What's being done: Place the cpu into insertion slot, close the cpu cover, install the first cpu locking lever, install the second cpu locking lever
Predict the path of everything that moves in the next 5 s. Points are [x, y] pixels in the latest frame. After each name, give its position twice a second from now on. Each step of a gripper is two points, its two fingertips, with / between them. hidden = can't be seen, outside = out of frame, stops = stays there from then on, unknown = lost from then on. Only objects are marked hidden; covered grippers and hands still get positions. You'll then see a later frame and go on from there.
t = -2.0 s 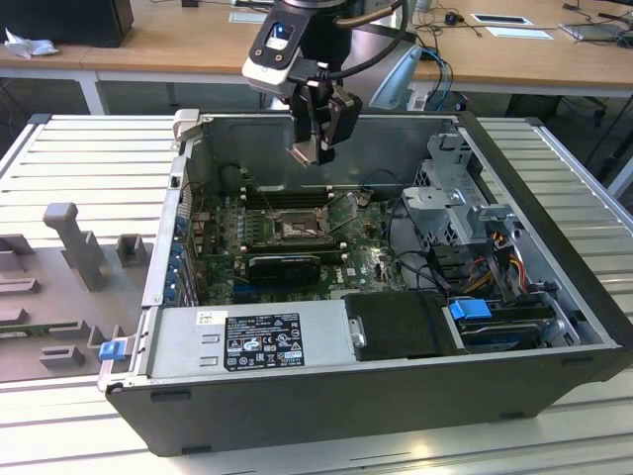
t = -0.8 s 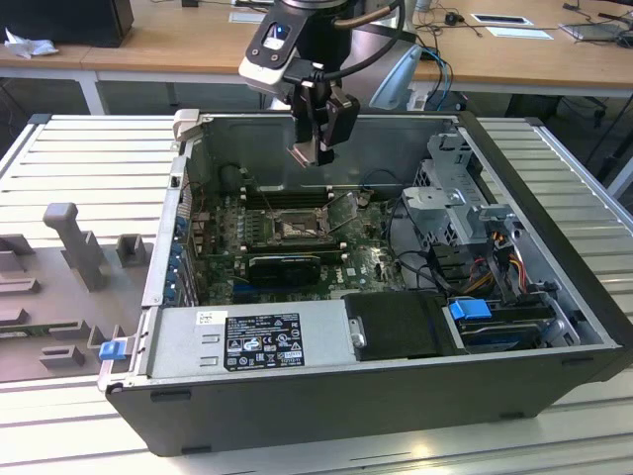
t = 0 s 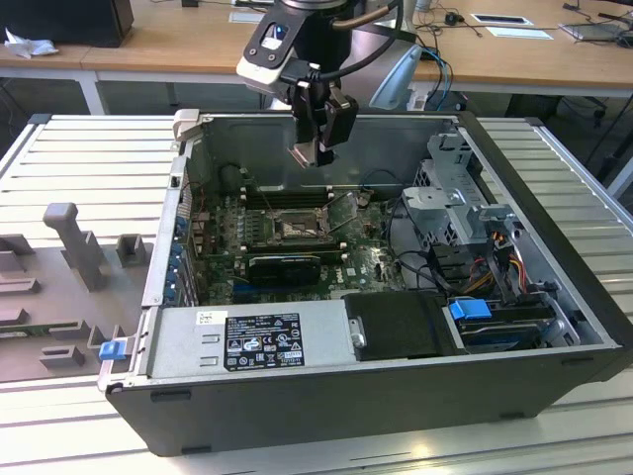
silver square cpu: [312, 153] [312, 154] [312, 155] [314, 157] [315, 162] [315, 166] stops
gripper: [323, 165]/[307, 146] [322, 165]/[307, 146] [322, 167]/[309, 147] [321, 169]/[311, 149] [320, 173]/[311, 152] [319, 178]/[311, 158] stops

